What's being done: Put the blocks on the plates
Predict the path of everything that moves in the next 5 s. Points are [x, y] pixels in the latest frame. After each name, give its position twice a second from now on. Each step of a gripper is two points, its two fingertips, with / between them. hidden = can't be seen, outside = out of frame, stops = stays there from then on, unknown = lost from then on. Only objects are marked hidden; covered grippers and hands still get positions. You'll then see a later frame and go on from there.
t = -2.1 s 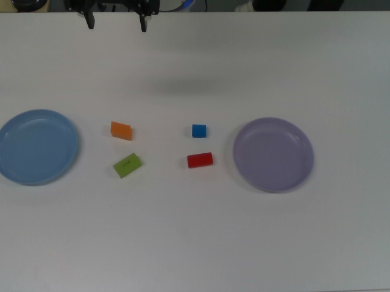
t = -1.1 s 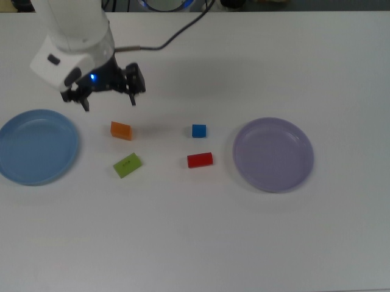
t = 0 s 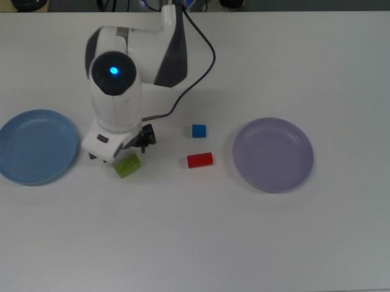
green rectangular block: [127, 165] [127, 165] [125, 167] [82, 147] [45, 141] [41, 144] [44, 154] stops
gripper: [104, 157]/[139, 149] [110, 174]/[143, 165] [113, 175]/[138, 167] [70, 154]/[99, 150] [24, 141]/[53, 141] [26, 145]/[55, 145] [29, 129]/[69, 129] [72, 113]/[109, 114] [106, 120]/[141, 120] [115, 129]/[145, 132] [105, 128]/[139, 132]

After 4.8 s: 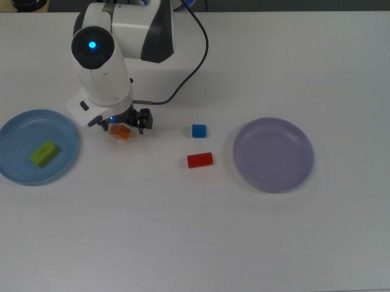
orange wedge block: [121, 132] [120, 137] [119, 138] [99, 134] [51, 125] [42, 128] [46, 134] stops
gripper: [109, 129]/[140, 132] [104, 128]/[138, 131] [107, 141]/[133, 141] [112, 142]/[124, 140] [43, 126]/[57, 127] [39, 129]/[51, 130] [32, 128]/[56, 132] [61, 136]/[100, 136] [134, 142]/[170, 137] [169, 144]/[205, 136] [183, 158]/[217, 151]

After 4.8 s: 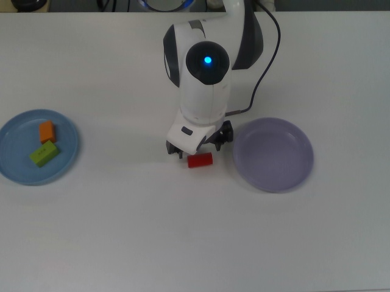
red cylinder block: [200, 160] [200, 160] [208, 157] [235, 150] [267, 153] [270, 170] [272, 177] stops
gripper: [182, 155]/[216, 148] [182, 161]/[215, 155] [185, 166]/[209, 162] [228, 154]/[252, 149] [257, 155]/[281, 151] [256, 167]/[283, 162] [238, 155]/[274, 153] [198, 133]/[234, 136] [181, 124]/[215, 126] [184, 129]/[212, 129] [189, 133]/[203, 133]

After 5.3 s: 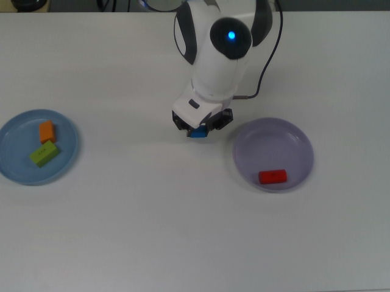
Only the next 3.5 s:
blue cube: [198, 131] [229, 133] [260, 144] [268, 155] stops
gripper: [189, 134]/[203, 134] [238, 131]/[254, 130] [257, 148]/[271, 147] [253, 149]/[276, 147] [232, 134]/[268, 133] [161, 75]/[202, 83] [116, 46]/[161, 52] [99, 31]/[145, 37]

